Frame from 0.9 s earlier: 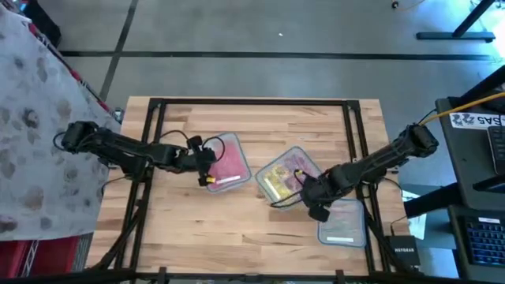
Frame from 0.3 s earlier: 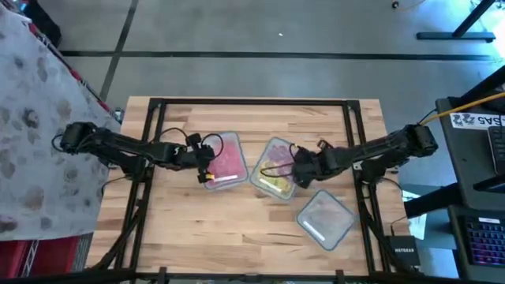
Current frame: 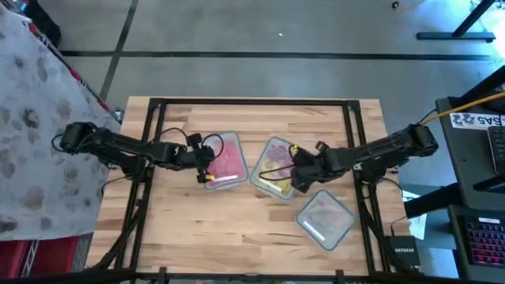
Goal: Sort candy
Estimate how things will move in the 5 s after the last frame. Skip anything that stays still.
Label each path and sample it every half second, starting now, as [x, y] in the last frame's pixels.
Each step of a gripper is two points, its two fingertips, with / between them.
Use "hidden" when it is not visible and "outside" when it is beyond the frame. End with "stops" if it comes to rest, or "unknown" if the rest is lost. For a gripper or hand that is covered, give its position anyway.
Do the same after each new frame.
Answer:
container of yellow and purple candy: [278, 169] [273, 168] [271, 168] [271, 168] [271, 168] [267, 169] [263, 171] stops
square container of silver candy: [325, 220] [325, 220] [325, 220] [327, 218] [330, 188] [320, 169] [310, 167] stops
left gripper: [203, 171]/[202, 167] [203, 171]/[203, 167] [202, 171]/[202, 167] [202, 171]/[202, 167] [202, 171]/[202, 167] [201, 170]/[201, 166] [200, 170]/[200, 166] [201, 157]/[201, 155] [197, 145]/[197, 143] [183, 144]/[183, 142] [179, 145]/[179, 143]
right gripper: [294, 174]/[295, 177] [288, 155]/[288, 158] [296, 178]/[297, 181] [320, 219]/[322, 222] [327, 203]/[329, 205] [311, 177]/[312, 180] [300, 171]/[301, 174] [306, 165]/[306, 168] [314, 161]/[314, 163] [319, 163]/[319, 165] [320, 166]/[321, 167]

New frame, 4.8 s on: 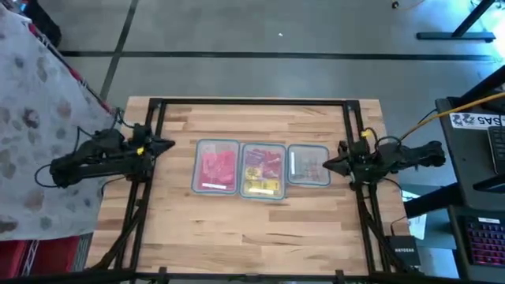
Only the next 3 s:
left gripper: [175, 144]/[175, 142] [184, 147]/[184, 145] [192, 150]/[192, 149] stops
right gripper: [322, 164]/[322, 166] [318, 168]/[319, 169] [315, 171]/[315, 173] stops

